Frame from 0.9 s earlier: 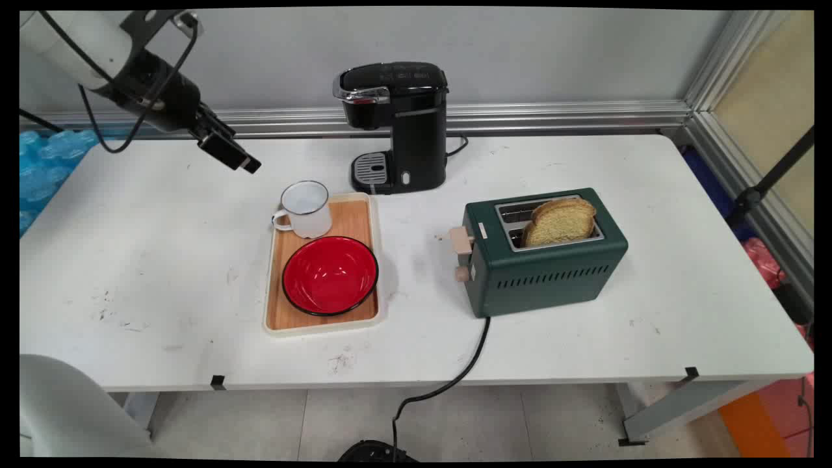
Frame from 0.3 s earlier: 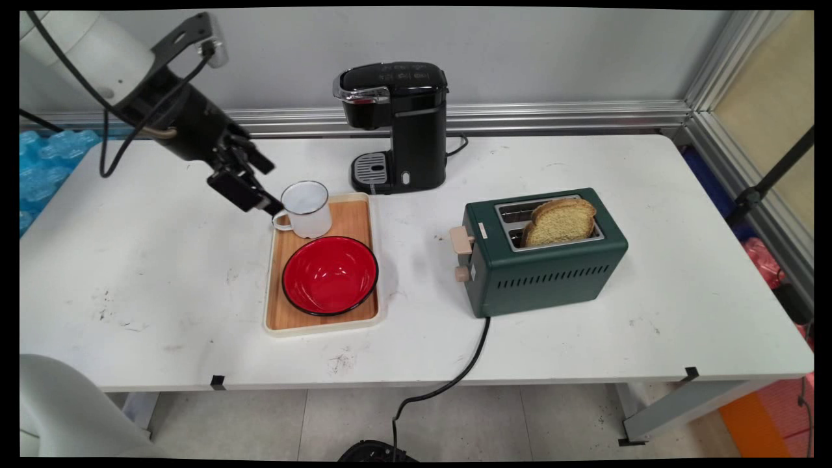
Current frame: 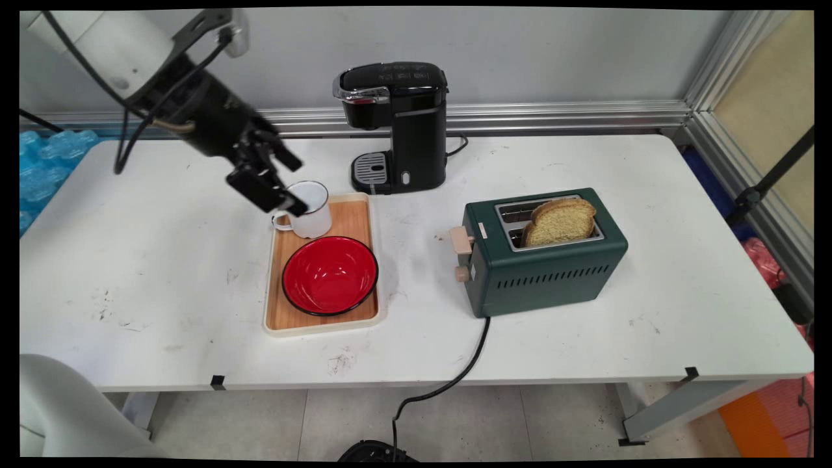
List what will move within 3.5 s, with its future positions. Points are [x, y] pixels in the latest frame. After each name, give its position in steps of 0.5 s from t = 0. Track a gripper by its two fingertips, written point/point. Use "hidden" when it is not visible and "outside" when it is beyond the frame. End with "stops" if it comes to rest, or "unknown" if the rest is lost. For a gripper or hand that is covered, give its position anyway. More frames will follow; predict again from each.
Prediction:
slice of bread: [559, 229] [559, 229] [559, 229] [559, 230] [558, 234] [556, 238] [555, 243] [555, 250]
beige toaster lever: [460, 241] [460, 241] [460, 241] [460, 241] [460, 246] [460, 251] [459, 257] [458, 263]
robot gripper: [303, 212]/[299, 166] [372, 206]/[368, 154] [425, 210]/[418, 163] [451, 217]/[446, 193] [455, 230]/[451, 215] [459, 243]/[457, 238] [459, 252]/[458, 247] [458, 258]/[456, 253]

